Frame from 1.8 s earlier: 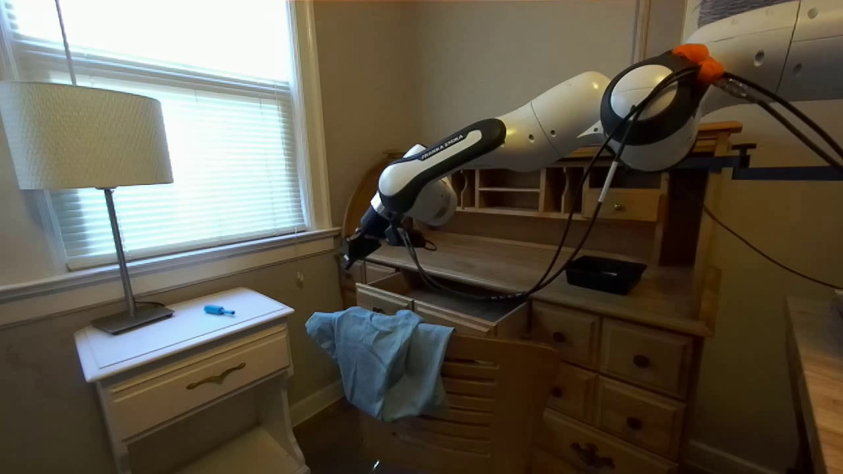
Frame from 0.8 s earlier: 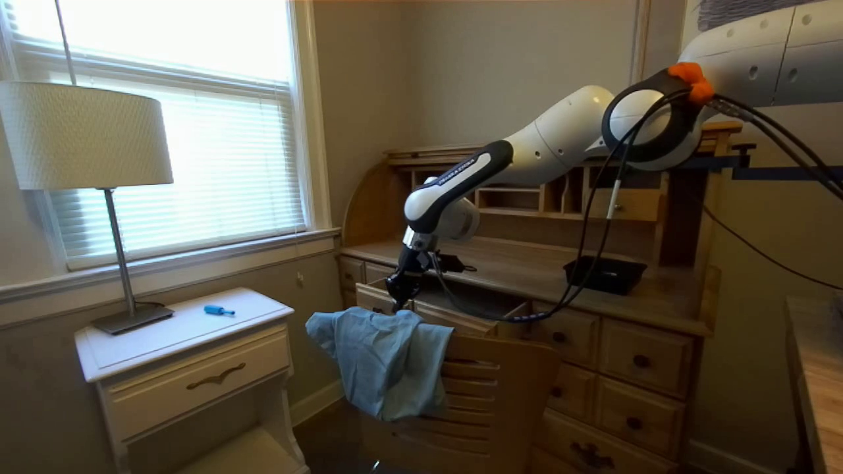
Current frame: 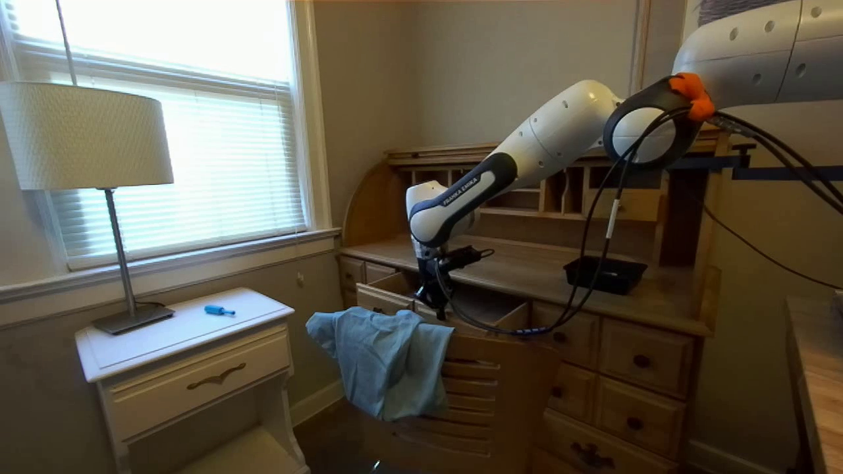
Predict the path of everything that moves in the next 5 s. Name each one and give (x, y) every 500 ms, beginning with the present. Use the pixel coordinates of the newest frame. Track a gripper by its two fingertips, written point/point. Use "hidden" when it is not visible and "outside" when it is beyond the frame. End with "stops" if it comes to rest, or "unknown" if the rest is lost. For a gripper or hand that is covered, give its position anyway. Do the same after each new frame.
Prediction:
gripper: (443, 318)/(443, 318) (449, 315)/(448, 315) (422, 307)/(422, 307) (402, 302)/(402, 302) (418, 305)/(418, 305) (431, 308)/(431, 308) (435, 310)/(435, 310) (431, 313)/(430, 313) (424, 321)/(423, 321) (423, 329)/(423, 329) (463, 330)/(463, 330)

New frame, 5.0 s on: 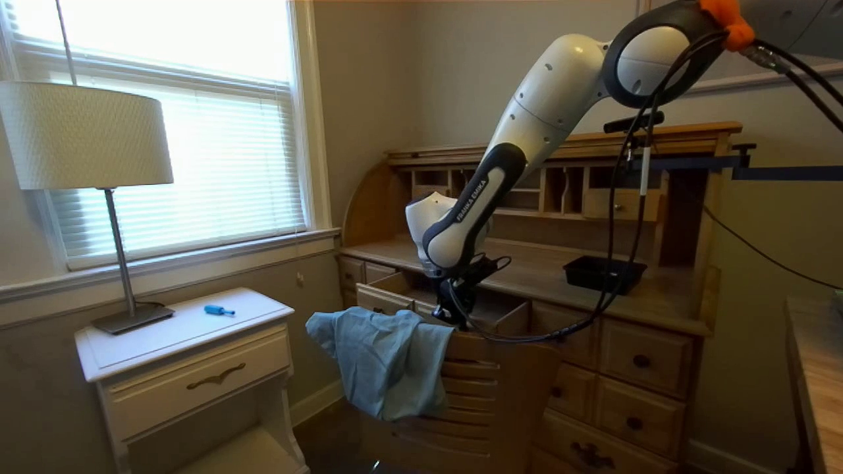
gripper: (463, 330)/(463, 330) (474, 334)/(474, 334) (477, 332)/(477, 333) (483, 300)/(482, 300) (486, 285)/(486, 285) (455, 290)/(455, 290) (439, 304)/(439, 304) (460, 315)/(460, 315) (482, 322)/(482, 322) (490, 322)/(489, 322) (490, 323)/(489, 323)

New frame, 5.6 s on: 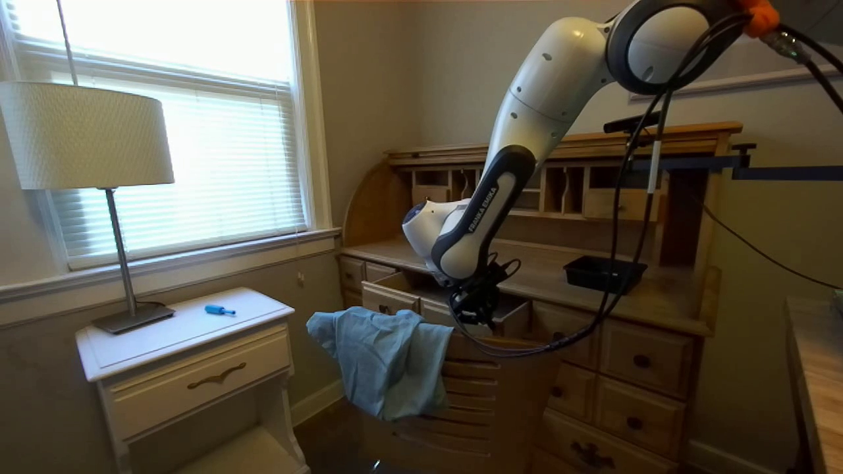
gripper: (492, 325)/(492, 325) (493, 325)/(492, 325) (493, 325)/(493, 325) (494, 326)/(494, 326) (493, 325)/(493, 325) (493, 326)/(492, 326) (476, 323)/(476, 323) (469, 314)/(468, 314) (447, 311)/(447, 311) (429, 314)/(428, 314) (447, 328)/(446, 328)

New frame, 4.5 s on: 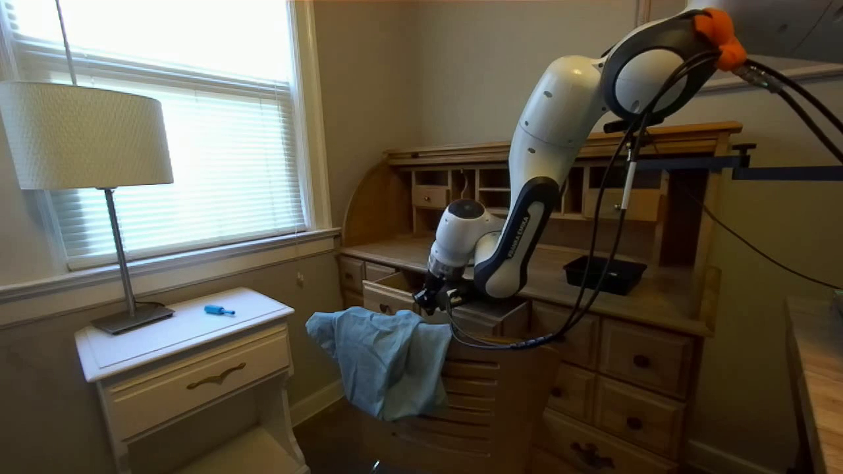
gripper: (429, 312)/(429, 312) (446, 329)/(446, 329) (455, 324)/(455, 324) (465, 326)/(465, 326) (472, 329)/(472, 330) (473, 329)/(472, 329) (441, 317)/(441, 317) (404, 301)/(404, 302) (393, 312)/(393, 312) (434, 308)/(433, 308) (446, 312)/(446, 312)

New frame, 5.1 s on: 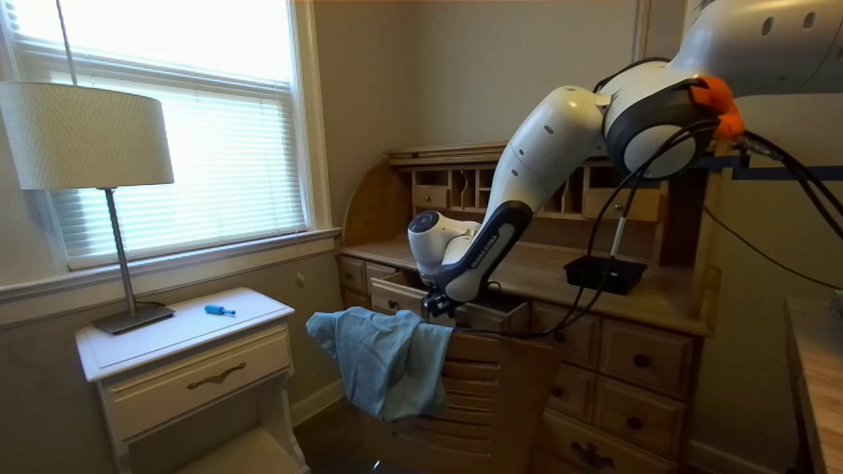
gripper: (450, 314)/(450, 314) (456, 319)/(456, 319) (463, 315)/(462, 315) (464, 314)/(464, 314) (464, 314)/(464, 314) (433, 303)/(433, 303) (424, 312)/(424, 312) (464, 308)/(464, 308) (474, 308)/(474, 308) (480, 305)/(480, 305) (489, 304)/(489, 304)

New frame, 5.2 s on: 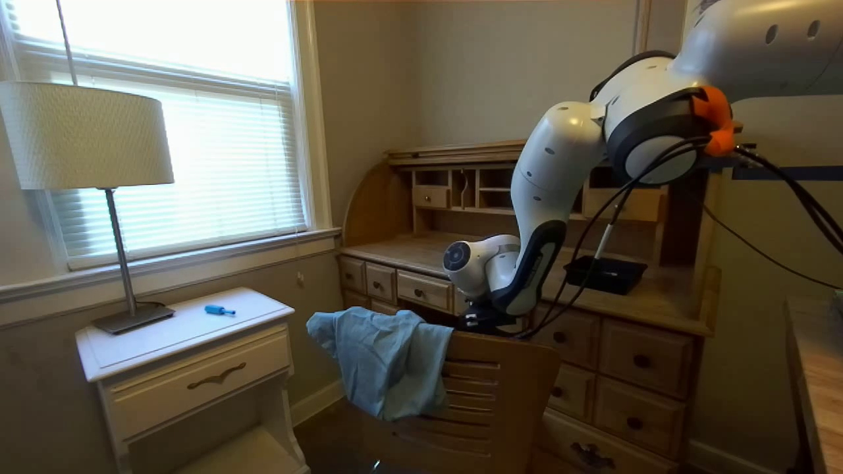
gripper: (498, 311)/(498, 311) (502, 308)/(501, 308) (468, 281)/(468, 281) (430, 257)/(430, 257) (431, 254)/(428, 255) (409, 249)/(409, 249) (389, 245)/(389, 245) (405, 245)/(405, 245) (402, 245)/(402, 245) (413, 244)/(412, 244) (440, 263)/(440, 263)

